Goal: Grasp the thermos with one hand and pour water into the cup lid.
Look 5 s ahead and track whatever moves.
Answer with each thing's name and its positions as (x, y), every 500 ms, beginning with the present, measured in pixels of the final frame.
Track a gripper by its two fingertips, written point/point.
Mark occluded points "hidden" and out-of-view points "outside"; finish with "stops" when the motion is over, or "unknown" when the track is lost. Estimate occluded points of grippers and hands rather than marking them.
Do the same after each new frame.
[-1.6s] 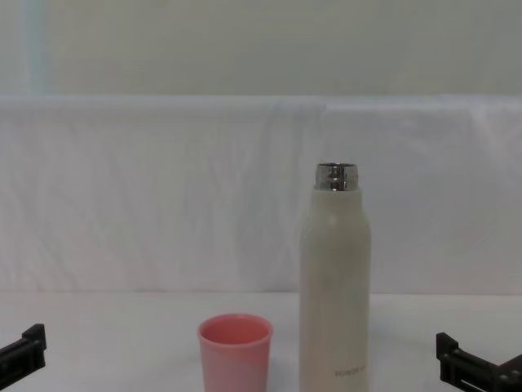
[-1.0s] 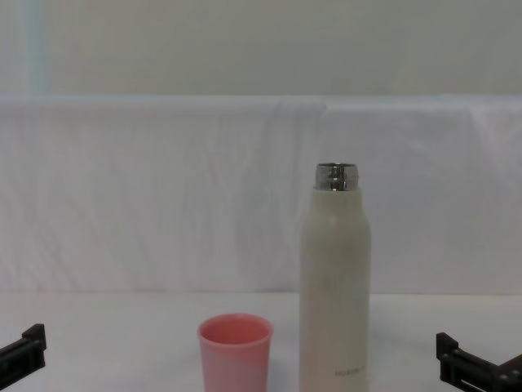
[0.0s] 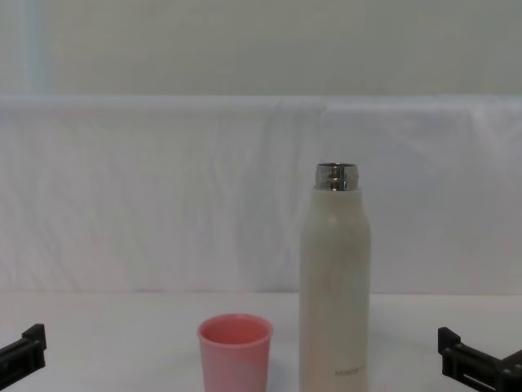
robot's right gripper: (442, 327)/outside (425, 315)/(503, 302) (378, 310)/(446, 295) (347, 308)/(412, 293) (332, 295)/(394, 282) (319, 294)/(380, 281) (310, 289)/(371, 278) (307, 281)/(368, 270) (306, 275)/(367, 264) stops

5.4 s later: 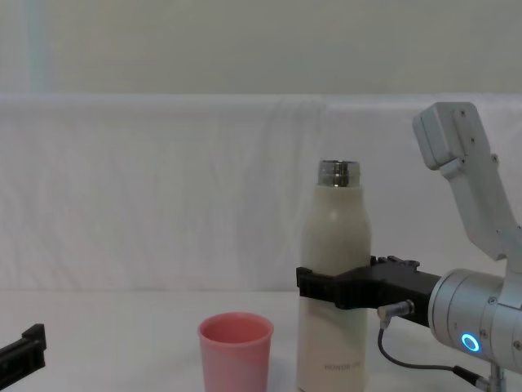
cream thermos bottle: (334, 287) (332, 287) (330, 287) (329, 287) (329, 287) (332, 285) (347, 278) (363, 272) (370, 279) (367, 287) (363, 296)
robot's right gripper: (299, 270)/(358, 260) (294, 270)/(353, 260) (291, 269)/(349, 260) (290, 269)/(347, 260) (291, 270)/(347, 261) (291, 269)/(347, 260) (308, 261)/(365, 248) (322, 265)/(377, 236) (325, 285)/(374, 239) (326, 303)/(366, 246) (328, 313)/(361, 250)

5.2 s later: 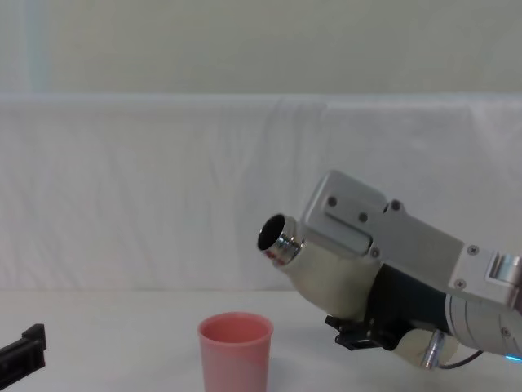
cream thermos bottle: (362, 299) (359, 301) (357, 301) (354, 300) (350, 298) (351, 295) (352, 289) (352, 285) (353, 282) stops
robot's right gripper: (327, 317)/(357, 252) (331, 322)/(355, 254) (334, 325)/(352, 255) (333, 325)/(347, 254) (331, 327)/(340, 257) (333, 325)/(338, 255) (333, 318)/(337, 248) (337, 314)/(338, 244) (337, 310)/(337, 240) stops

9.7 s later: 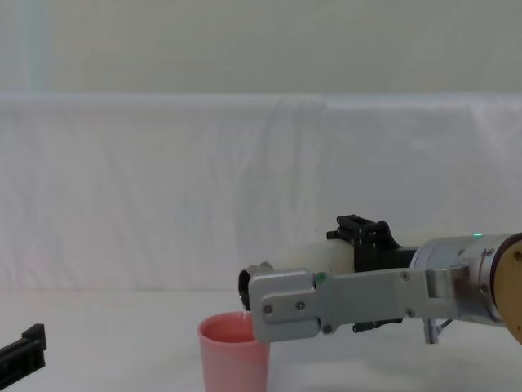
cream thermos bottle: (348, 277) (353, 275) (373, 257) (386, 246) (379, 251) (368, 261) (350, 267) (334, 272) (324, 278) (326, 282) (327, 286)
robot's right gripper: (336, 306)/(329, 236) (337, 303)/(341, 233) (352, 278)/(373, 208) (350, 259)/(390, 199) (335, 249)/(389, 207) (327, 253)/(386, 231) (309, 251)/(367, 240) (291, 256)/(348, 248) (284, 262)/(342, 253) (287, 266)/(345, 258) (287, 269)/(345, 260)

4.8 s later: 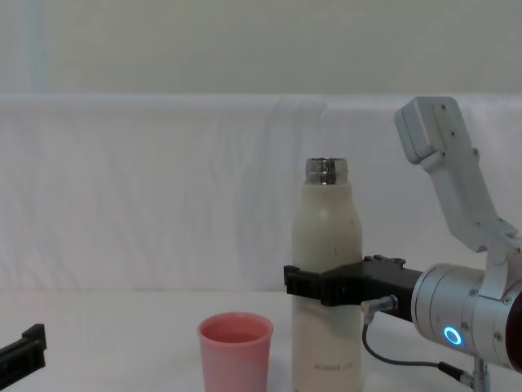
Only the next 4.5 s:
robot's right gripper: (287, 268)/(345, 260) (289, 272)/(346, 263) (289, 272)/(347, 263) (287, 272)/(348, 263) (288, 272)/(348, 263) (292, 269)/(353, 259) (299, 266)/(360, 256) (324, 273)/(388, 262) (315, 295)/(379, 279) (288, 305)/(353, 289)

